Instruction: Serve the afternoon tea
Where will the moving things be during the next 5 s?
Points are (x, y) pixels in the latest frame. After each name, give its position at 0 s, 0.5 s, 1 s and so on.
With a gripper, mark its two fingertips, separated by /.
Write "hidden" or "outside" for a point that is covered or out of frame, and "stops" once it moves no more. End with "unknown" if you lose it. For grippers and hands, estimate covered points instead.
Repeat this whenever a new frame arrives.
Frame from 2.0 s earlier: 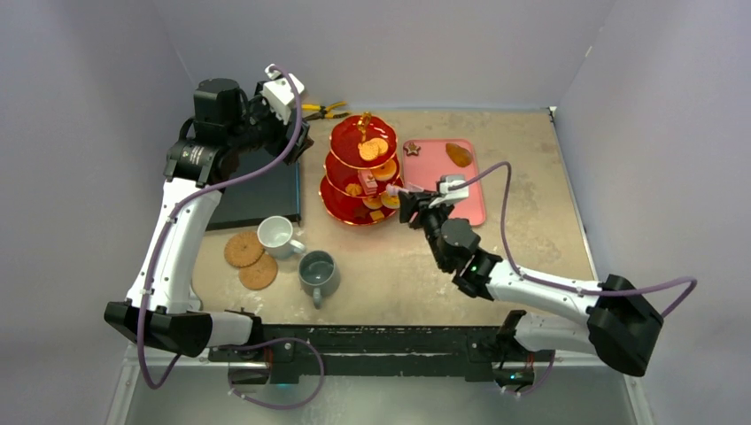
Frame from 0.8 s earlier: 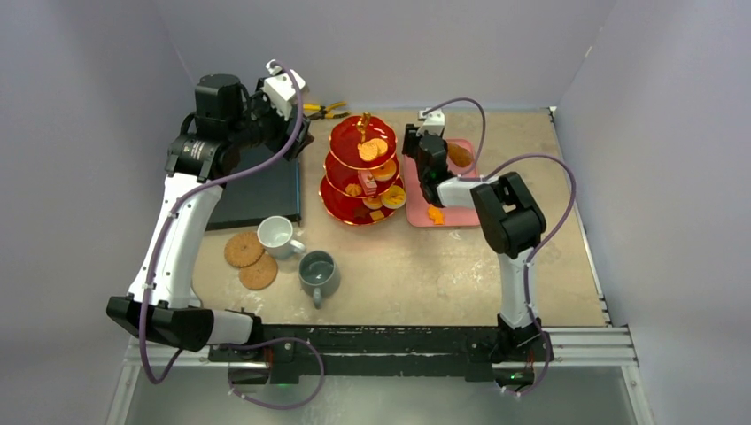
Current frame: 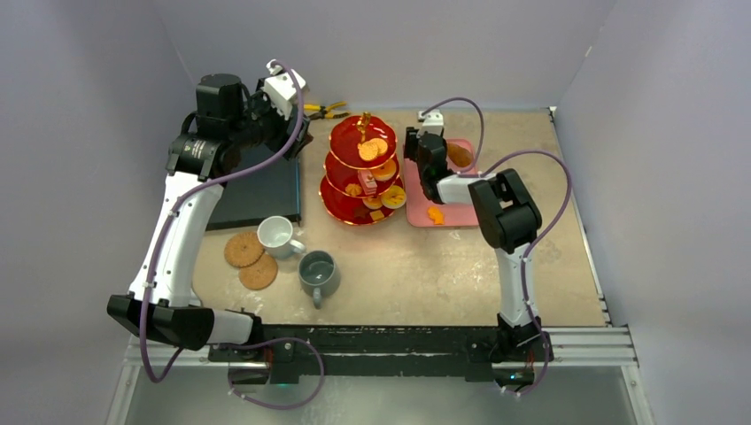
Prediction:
star-shaped cookie: hidden hidden hidden (426, 130) (412, 120) (390, 116) (378, 125) (375, 129) stops
pink tongs: hidden hidden hidden (440, 136) (426, 127) (405, 122) (401, 126) (417, 119) (441, 121) hidden hidden
robot's right gripper: (410, 138)/(427, 138) (413, 145)/(429, 144) (413, 145)/(428, 145) (421, 143)/(435, 142) (428, 117)/(445, 116) (396, 115)/(413, 111) (384, 122)/(404, 116) (390, 118)/(411, 112) (443, 125)/(464, 124) (460, 140)/(478, 141) (462, 142)/(479, 144)

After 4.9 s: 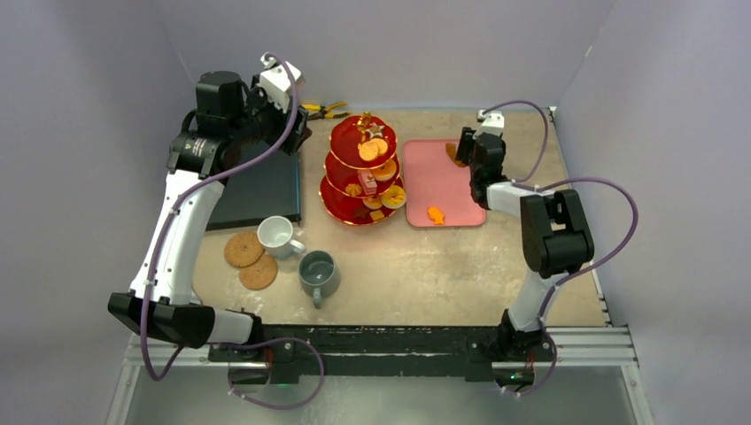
brown pastry: (459, 154) (459, 154) (459, 154) (459, 154) (459, 154) (459, 154) hidden (459, 154) (459, 154) (458, 141) (430, 122)
robot's right gripper: (463, 142)/(481, 144) (460, 138)/(476, 139) (458, 142)/(475, 143) (458, 143)/(475, 145) (462, 142)/(469, 143) (459, 147)/(467, 147) (447, 161)/(453, 162) (457, 149)/(471, 151) (457, 150)/(471, 152) (463, 152)/(468, 153) (446, 124)/(452, 124)

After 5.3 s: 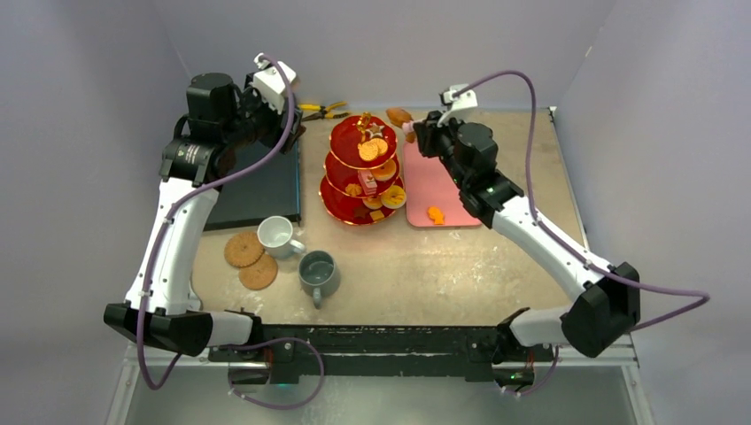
brown pastry: (400, 117) (375, 121) (375, 133) stops
orange fish-shaped cookie: (435, 215) (435, 215) (435, 215) (435, 215) (435, 215) hidden hidden hidden (396, 220) (383, 217) (371, 214)
pink tongs: (424, 131) (401, 130) (394, 141) (418, 173) (442, 204) hidden hidden hidden (407, 215) (394, 213) (383, 211)
robot's right gripper: (417, 123)/(423, 122) (392, 118)/(399, 116) (381, 127)/(398, 119) (405, 143)/(424, 136) (433, 198)/(452, 197) (429, 201)/(448, 202) (431, 205)/(448, 206) (433, 201)/(446, 202) (395, 211)/(407, 209) (380, 209)/(391, 209) (375, 204)/(388, 205)

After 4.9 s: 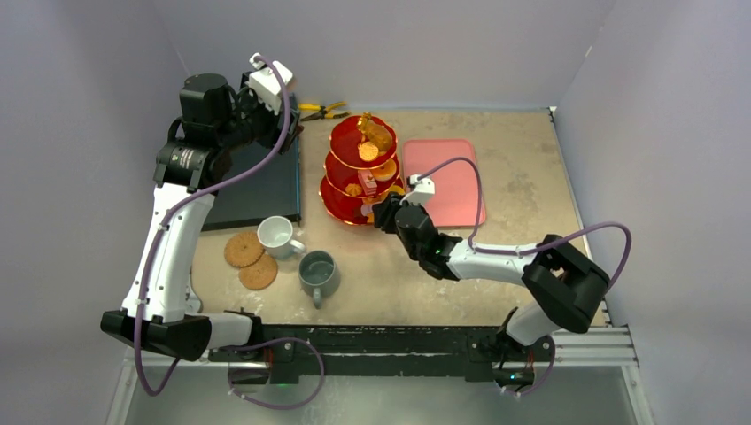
pink tongs: (384, 211) (380, 211) (410, 203) (430, 184) (449, 165) (454, 163) (464, 163) stops
robot's left gripper: (278, 106)/(302, 126) (278, 106)/(302, 126) (278, 106)/(302, 125) (279, 109)/(303, 128) (278, 109)/(302, 128) (277, 109)/(301, 128) (275, 113)/(299, 132) (272, 125)/(296, 143) (250, 136)/(282, 156) (248, 146)/(279, 166) (253, 183)/(272, 200)
robot's right gripper: (375, 205)/(388, 206) (374, 204)/(389, 206) (404, 195)/(414, 197) (448, 159)/(455, 163) (442, 162)/(450, 167) (445, 159)/(458, 166) (431, 154)/(459, 163) (345, 252)/(375, 243) (322, 279)/(351, 263) (317, 277)/(343, 263) (328, 270)/(342, 263)

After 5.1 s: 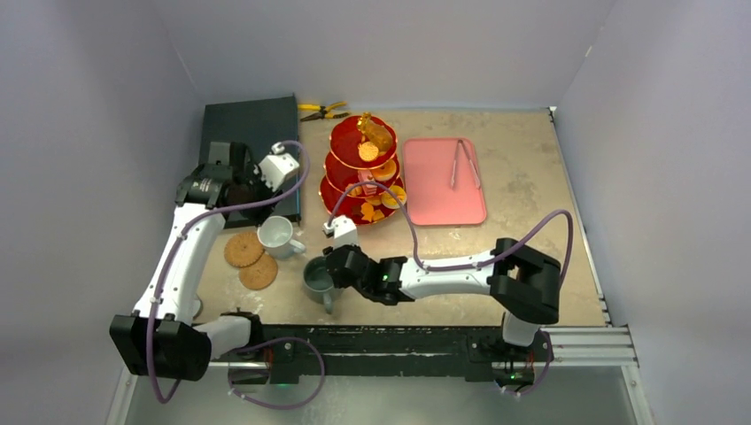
grey-green mug: (323, 281) (381, 254) (406, 244) (412, 241) (413, 240) stops
white cup: (278, 236) (278, 236) (279, 241) (296, 233) (313, 228) hidden (313, 227) (313, 227) (313, 227) hidden hidden
round cork coaster: (257, 271) (257, 271) (254, 273) (253, 274) (253, 274) (253, 274) hidden hidden (311, 272) (348, 272) (386, 273)
robot's left gripper: (253, 197)/(269, 214) (250, 218)/(261, 231) (269, 226)/(270, 227) (285, 220)/(286, 220) (299, 208)/(307, 214) (217, 158)/(251, 170) (176, 173)/(214, 177) (176, 173)/(214, 178) (177, 174)/(214, 181) (193, 195)/(223, 211) (191, 185)/(223, 199)
robot's right gripper: (333, 266)/(342, 261) (394, 238)/(396, 238) (424, 230)/(427, 229) (429, 224)/(435, 223) (418, 213)/(439, 212) (300, 243)/(321, 229) (241, 287)/(254, 266) (251, 287)/(262, 269) (307, 293)/(318, 281) (354, 287)/(367, 281) (308, 247)/(321, 239)

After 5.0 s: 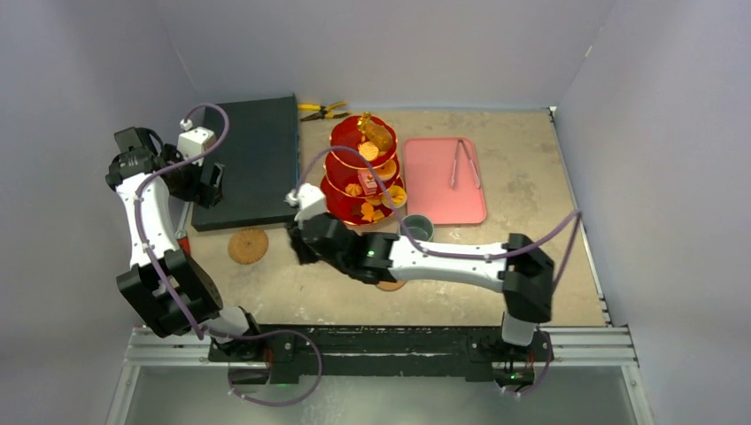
white cup: hidden (313, 227) (313, 227) (313, 227) (313, 227) (313, 227) (312, 226) (313, 225) (314, 224) (307, 232) (302, 253)
round cork coaster: (248, 245) (248, 245) (248, 247) (265, 253) (296, 267) (304, 269) stops
robot's left gripper: (191, 184)/(223, 198) (187, 181)/(220, 192) (184, 180)/(219, 190) (182, 175)/(217, 185) (187, 174)/(221, 184) (188, 174)/(222, 184) (191, 173)/(224, 182) stops
robot's right gripper: (293, 242)/(306, 233) (252, 260)/(259, 252) (248, 251)/(254, 244) (269, 257)/(274, 252) (304, 272)/(310, 265) (305, 269)/(318, 255) (321, 237)/(338, 221) (326, 245)/(335, 236) (330, 236)/(333, 233) (315, 254)/(318, 251) (317, 270)/(320, 266)

